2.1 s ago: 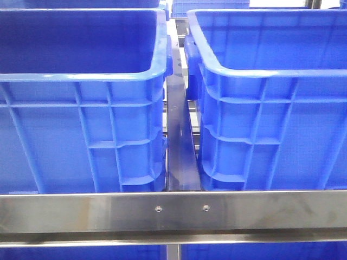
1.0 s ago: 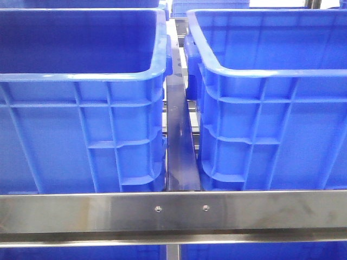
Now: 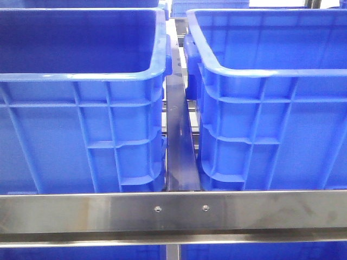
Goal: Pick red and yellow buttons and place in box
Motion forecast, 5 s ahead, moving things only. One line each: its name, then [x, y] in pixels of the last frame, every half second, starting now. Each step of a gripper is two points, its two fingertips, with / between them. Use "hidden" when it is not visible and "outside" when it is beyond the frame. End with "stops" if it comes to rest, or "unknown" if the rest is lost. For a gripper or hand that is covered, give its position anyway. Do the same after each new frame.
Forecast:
left gripper: outside outside [56, 51]/[98, 50] [68, 85]/[105, 83] [71, 89]/[100, 88] [71, 80]/[93, 79] [57, 21]/[76, 18] outside outside outside outside

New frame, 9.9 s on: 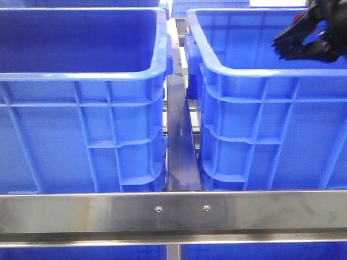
red push button: [293, 36] [281, 66] hidden hidden hidden hidden hidden hidden hidden hidden hidden
right gripper: [273, 42]/[285, 57] [262, 65]/[273, 81] [260, 69]/[276, 89] [259, 73]/[279, 97] [256, 74]/[281, 102] [251, 64]/[277, 96] [248, 61]/[275, 93] [255, 42]/[282, 68] outside outside outside

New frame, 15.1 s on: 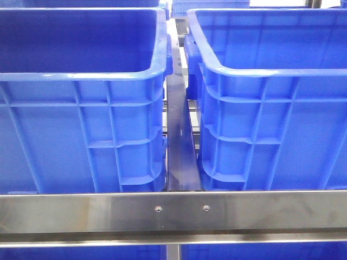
right gripper: outside outside [303, 56]/[318, 76] [303, 67]/[324, 93] [308, 62]/[334, 94] [307, 58]/[334, 90] outside outside outside outside outside

